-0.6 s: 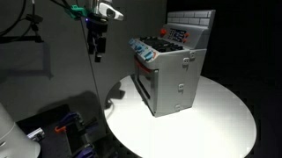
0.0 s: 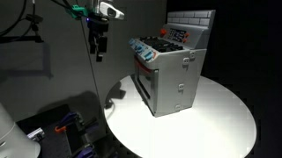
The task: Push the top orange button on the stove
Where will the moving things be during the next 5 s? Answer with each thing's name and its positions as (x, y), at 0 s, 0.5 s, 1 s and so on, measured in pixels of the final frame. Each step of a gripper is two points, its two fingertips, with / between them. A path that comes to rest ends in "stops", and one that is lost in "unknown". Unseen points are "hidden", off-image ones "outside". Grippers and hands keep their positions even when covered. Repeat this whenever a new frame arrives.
black robot gripper: (99, 61)/(93, 54) (114, 52)/(108, 45) (129, 42)/(123, 36) (140, 39)/(134, 34) (151, 37)/(144, 33) (162, 36)/(155, 32) (173, 31)/(167, 28) (184, 36)/(178, 33) (188, 39)/(182, 36) (190, 41)/(185, 37) (191, 40)/(186, 37)

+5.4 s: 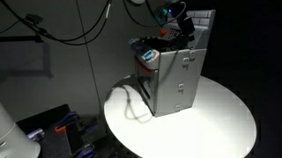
black robot gripper: (192, 40)/(186, 37) (190, 40)/(185, 36) (191, 40)/(185, 36) (191, 40)/(186, 36) (191, 40)/(186, 36) (190, 40)/(185, 36) (187, 39)/(181, 35) (179, 37)/(173, 33) (161, 33)/(154, 30) (144, 24)/(137, 22) (136, 17)/(129, 16)

